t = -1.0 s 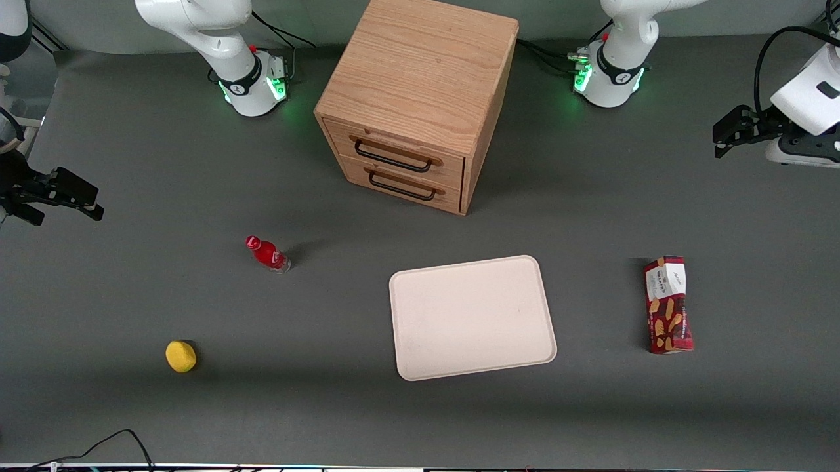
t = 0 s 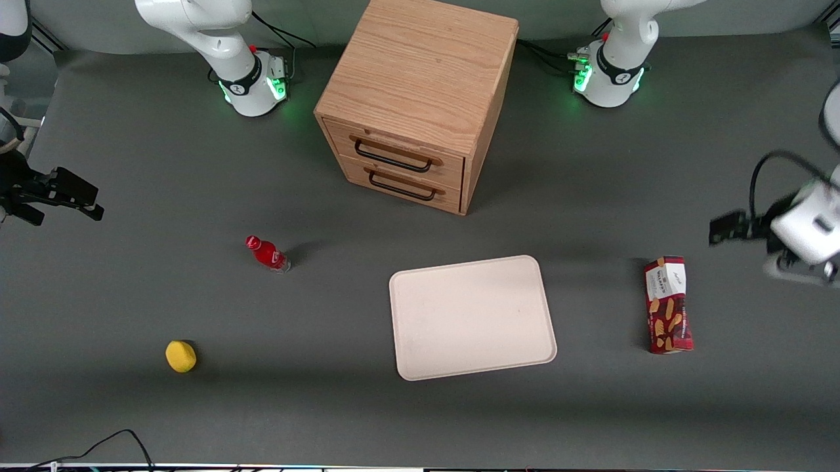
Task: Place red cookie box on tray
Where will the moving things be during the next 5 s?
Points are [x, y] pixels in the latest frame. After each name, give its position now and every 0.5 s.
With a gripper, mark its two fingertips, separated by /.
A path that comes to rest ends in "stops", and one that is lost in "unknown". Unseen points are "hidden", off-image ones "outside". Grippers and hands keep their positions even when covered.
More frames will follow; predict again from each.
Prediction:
red cookie box: [668, 305] [668, 305] [669, 306] [677, 308] [686, 310] [655, 279] [561, 280] [517, 300] [513, 307] stops
gripper: [713, 238]/[766, 246] [681, 306]/[727, 313] [662, 320]/[702, 326] [666, 322]/[685, 325] [681, 329]/[686, 329] [675, 298]/[680, 298] [551, 293]/[556, 292] [518, 317]/[523, 316] [515, 323]/[519, 322] [508, 327]/[531, 322] [545, 321]/[588, 314]

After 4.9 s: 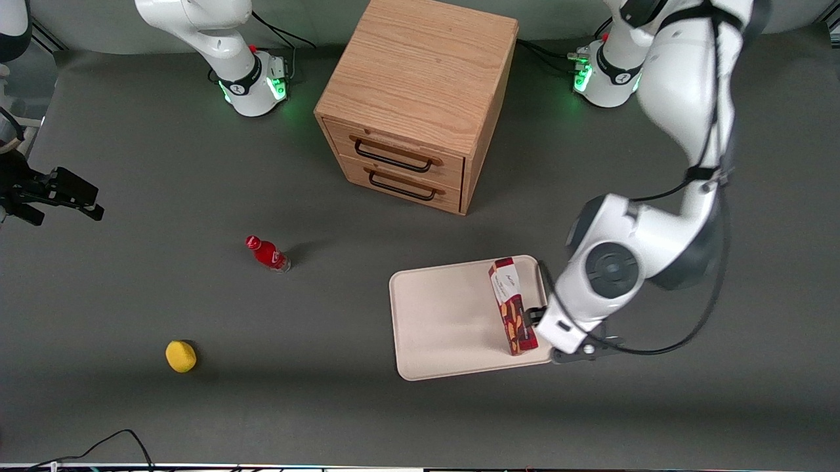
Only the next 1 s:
gripper: [535, 323]/[577, 316] [628, 280]/[677, 283] [690, 212]/[745, 218]

